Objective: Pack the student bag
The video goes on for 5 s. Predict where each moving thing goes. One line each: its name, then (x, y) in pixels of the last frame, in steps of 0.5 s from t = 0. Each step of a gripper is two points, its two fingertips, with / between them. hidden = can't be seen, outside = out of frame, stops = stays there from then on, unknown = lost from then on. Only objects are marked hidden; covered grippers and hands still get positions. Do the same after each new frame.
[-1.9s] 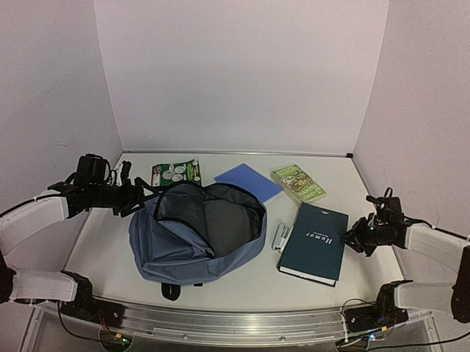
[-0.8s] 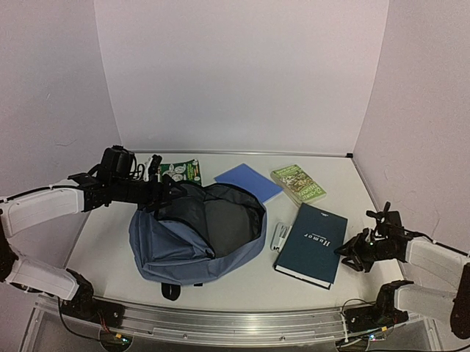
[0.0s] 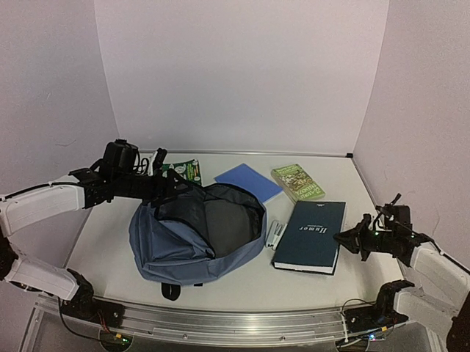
dark teal Humor book: (311, 236) (315, 199) (288, 173) (264, 156) (257, 171) (244, 214) (246, 224) (250, 230) (261, 185) (267, 185) (255, 191)
left gripper: (192, 187)/(177, 198) (214, 177)/(204, 187) (237, 176)/(228, 186) (244, 170)/(241, 174) (238, 186)/(236, 189) (220, 224)/(218, 226) (221, 230)/(218, 232) (219, 231)/(215, 235) (172, 182)/(152, 193) (175, 205)/(157, 213) (175, 180)/(167, 185)
right gripper: (333, 236)/(336, 239) (340, 194)/(342, 197) (315, 165)/(316, 168) (295, 149)/(297, 153) (292, 157)/(299, 176) (282, 169)/(297, 177) (278, 183)/(286, 188) (275, 193)/(277, 197) (289, 161)/(291, 164) (295, 164)/(297, 166) (285, 172)/(287, 175)

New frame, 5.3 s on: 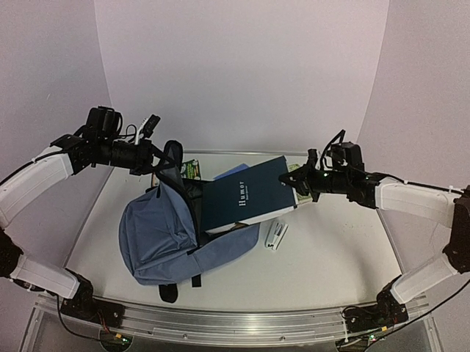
blue backpack: (184, 229) (184, 230) (182, 231) (183, 232) (184, 233) (184, 233) (196, 237) (203, 240) stops
dark teal Humor book: (248, 196) (213, 207) (173, 224) (178, 232) (179, 236) (179, 236) (189, 237) stops
left gripper: (175, 163)/(173, 166) (178, 166)/(175, 169) (184, 166)/(181, 169) (179, 173)/(176, 176) (176, 177)/(174, 180) (174, 179)/(172, 182) (170, 205)/(167, 208) (169, 222)/(165, 225) (169, 216)/(159, 224) (164, 202)/(146, 216) (163, 195)/(145, 209)
right gripper: (278, 177)/(281, 180) (239, 187)/(242, 190) (197, 206)/(200, 210) (208, 179)/(217, 190) (221, 182)/(230, 192) (235, 199)/(240, 205) (259, 215)/(264, 219) (279, 210)/(285, 213) (285, 197)/(293, 194) (290, 200)/(299, 194) (296, 192)/(302, 189)

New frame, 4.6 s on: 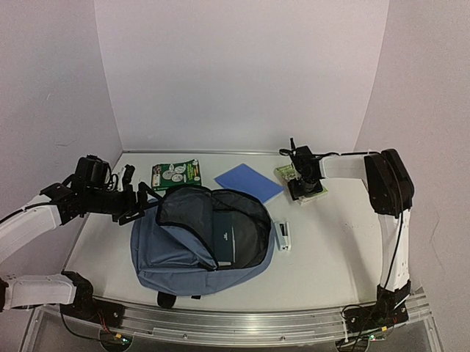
blue backpack: (201, 241) (201, 241) (201, 241) (201, 241) (201, 242) (201, 243) (201, 244) (201, 244) (201, 244) (208, 241) (216, 237)
dark teal Humor book: (192, 238) (192, 238) (192, 238) (192, 238) (192, 238) (192, 238) (192, 238) (192, 238) (192, 238) (200, 237) (208, 236)
light green Treehouse paperback: (300, 183) (305, 180) (303, 185) (289, 165) (264, 186) (246, 216) (245, 227) (244, 228) (244, 228) (248, 220) (253, 210)
blue folder: (248, 183) (248, 183) (248, 183) (240, 183) stops
left gripper: (163, 200)/(145, 214) (163, 194)/(145, 208) (173, 172)/(156, 184) (212, 153)/(199, 165) (227, 161)/(213, 175) (226, 181)/(210, 195) (225, 193)/(208, 207) (224, 195)/(207, 208) (222, 196)/(206, 209) (221, 189)/(205, 201) (220, 182)/(204, 193)
right gripper: (294, 199)/(302, 194) (296, 191)/(302, 188) (303, 183)/(306, 185) (302, 156)/(304, 159) (279, 170)/(282, 173) (260, 193)/(268, 197) (261, 197)/(282, 205) (262, 214)/(280, 223) (263, 232)/(277, 243) (270, 221)/(279, 228) (278, 209)/(280, 212)

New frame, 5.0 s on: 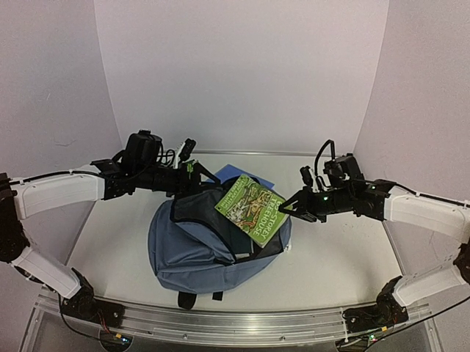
blue backpack: (217, 237) (217, 240) (217, 242) (217, 242) (218, 241) (221, 240) (219, 247) (220, 248) stops
dark teal Humor book: (209, 236) (209, 238) (209, 239) (209, 239) (210, 239) (213, 239) (211, 245) (212, 247) (214, 247) stops
light green Treehouse paperback: (253, 210) (256, 218) (257, 224) (257, 224) (256, 219) (254, 209) (253, 217) (250, 218) (246, 219) (246, 200) (247, 182)
left gripper: (220, 182)/(204, 193) (225, 187)/(209, 198) (228, 191)/(211, 201) (227, 190)/(211, 201) (226, 189)/(211, 199) (225, 187)/(214, 194) (231, 195)/(221, 202) (233, 193)/(226, 197) (226, 196)/(223, 198) (222, 180)/(220, 182) (219, 164)/(217, 167)
right gripper: (278, 208)/(281, 211) (279, 219)/(281, 222) (280, 226)/(283, 229) (282, 225)/(285, 228) (283, 216)/(285, 219) (283, 205)/(285, 208) (283, 215)/(285, 218) (282, 215)/(284, 218) (279, 215)/(281, 218) (276, 200)/(278, 203) (273, 185)/(275, 188)

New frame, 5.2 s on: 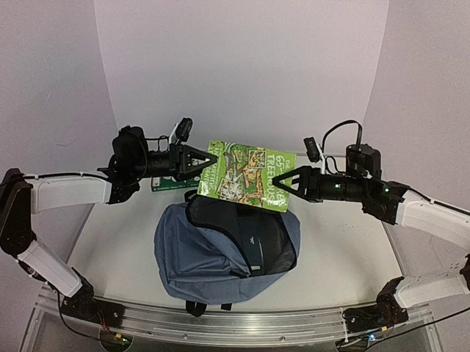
blue backpack: (224, 248) (224, 248) (224, 248) (223, 247) (220, 245) (216, 246) (208, 247) (206, 249) stops
dark teal Humor book: (217, 248) (217, 248) (217, 248) (216, 248) (213, 248) (208, 249) (200, 251) stops
light green Treehouse paperback: (247, 176) (262, 178) (287, 187) (279, 204) (267, 226) (241, 231) (216, 233) (208, 236) (209, 240) stops
left gripper: (217, 158)/(216, 161) (208, 167)/(198, 180) (194, 197)/(178, 212) (201, 212)/(191, 217) (205, 192)/(203, 195) (215, 185)/(213, 188) (217, 185)/(215, 188) (203, 196)/(195, 203) (182, 213)/(165, 226) (169, 169)/(151, 188) (178, 171)/(163, 185)
right gripper: (272, 180)/(274, 183) (281, 179)/(282, 182) (300, 185)/(302, 188) (296, 201)/(298, 204) (283, 221)/(285, 224) (254, 226)/(257, 228) (230, 225)/(234, 229) (233, 213)/(244, 219) (249, 195)/(269, 205) (267, 180)/(288, 189) (266, 176)/(285, 182)

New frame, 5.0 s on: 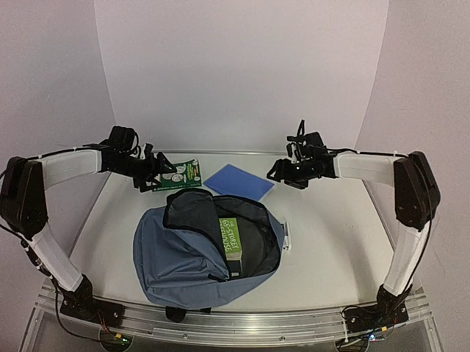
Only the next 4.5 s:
blue folder: (239, 183) (239, 183) (239, 183) (240, 184) (242, 186) (244, 183) (253, 161) (266, 130) (253, 119) (242, 112)
left gripper: (177, 170)/(162, 185) (194, 180)/(180, 192) (212, 182)/(198, 192) (223, 186)/(210, 194) (230, 190)/(219, 197) (232, 190)/(221, 197) (228, 170)/(218, 182) (221, 140)/(213, 157) (225, 133)/(216, 150) (228, 130)/(219, 146)
right gripper: (267, 176)/(285, 182) (263, 178)/(279, 183) (258, 178)/(273, 183) (258, 182)/(270, 187) (261, 189)/(268, 192) (263, 190)/(267, 192) (272, 168)/(275, 171) (286, 135)/(288, 138) (278, 127)/(280, 130) (271, 122)/(272, 125)

